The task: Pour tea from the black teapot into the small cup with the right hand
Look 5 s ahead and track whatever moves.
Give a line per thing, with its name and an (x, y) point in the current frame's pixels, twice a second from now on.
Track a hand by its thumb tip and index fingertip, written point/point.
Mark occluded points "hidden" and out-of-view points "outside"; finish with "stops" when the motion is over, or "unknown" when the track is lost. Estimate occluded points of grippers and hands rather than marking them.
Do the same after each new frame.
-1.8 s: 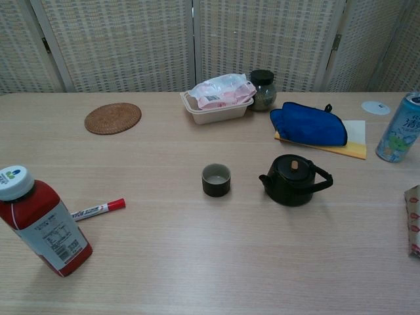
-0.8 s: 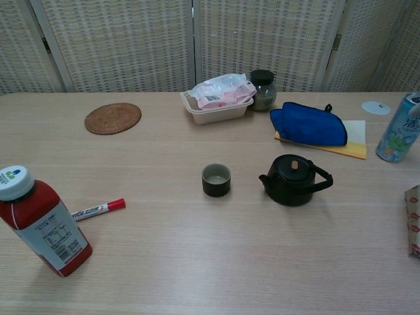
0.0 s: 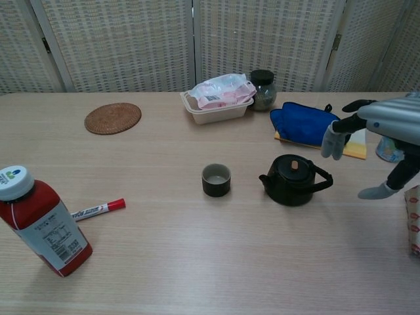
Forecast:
right robot hand: (360, 195)/(337, 158) (335, 201)/(318, 171) (329, 208)/(312, 181) (313, 206)/(310, 181) (302, 206)/(307, 181) (299, 209)/(304, 184) (302, 215)/(304, 190) (308, 223)/(307, 197) (318, 230)/(312, 205) (322, 225)/(321, 206) (306, 215)/(321, 190)

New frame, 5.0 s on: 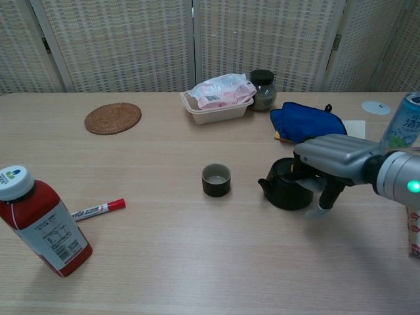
black teapot: (289, 183) (299, 180) (308, 177) (315, 172) (312, 164) (282, 150) (262, 138) (250, 136) (245, 135) (243, 132) (245, 130)
right robot hand: (306, 215)/(321, 190) (298, 191)/(326, 166) (292, 170)/(332, 145) (296, 154)/(336, 140) (284, 134)/(321, 130) (247, 124)/(279, 119) (224, 122)/(249, 115) (211, 131)/(232, 121) (204, 136)/(223, 125) stops

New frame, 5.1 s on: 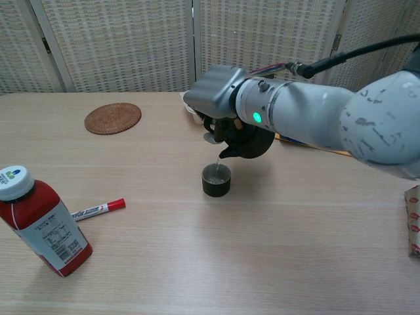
black teapot: (245, 130) (245, 129) (244, 129) (245, 131) (245, 138) (260, 143) (287, 154) (303, 164) (305, 172) (303, 175) (302, 176)
right robot hand: (204, 136)/(220, 125) (204, 137)/(220, 126) (204, 138)/(220, 127) (205, 136)/(222, 125) (205, 131)/(227, 121) (235, 132)/(261, 114) (271, 147)/(298, 121) (290, 162)/(315, 135) (295, 173)/(316, 146) (295, 175)/(309, 154) (297, 163)/(290, 127)

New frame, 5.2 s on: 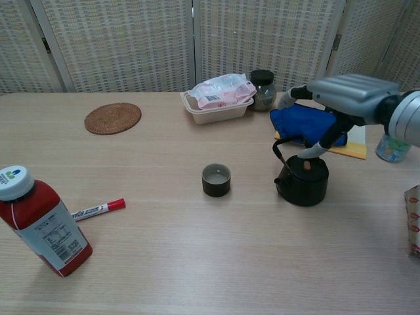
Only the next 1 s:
right robot hand: (298, 156)/(280, 108) (390, 125)/(375, 45) outside

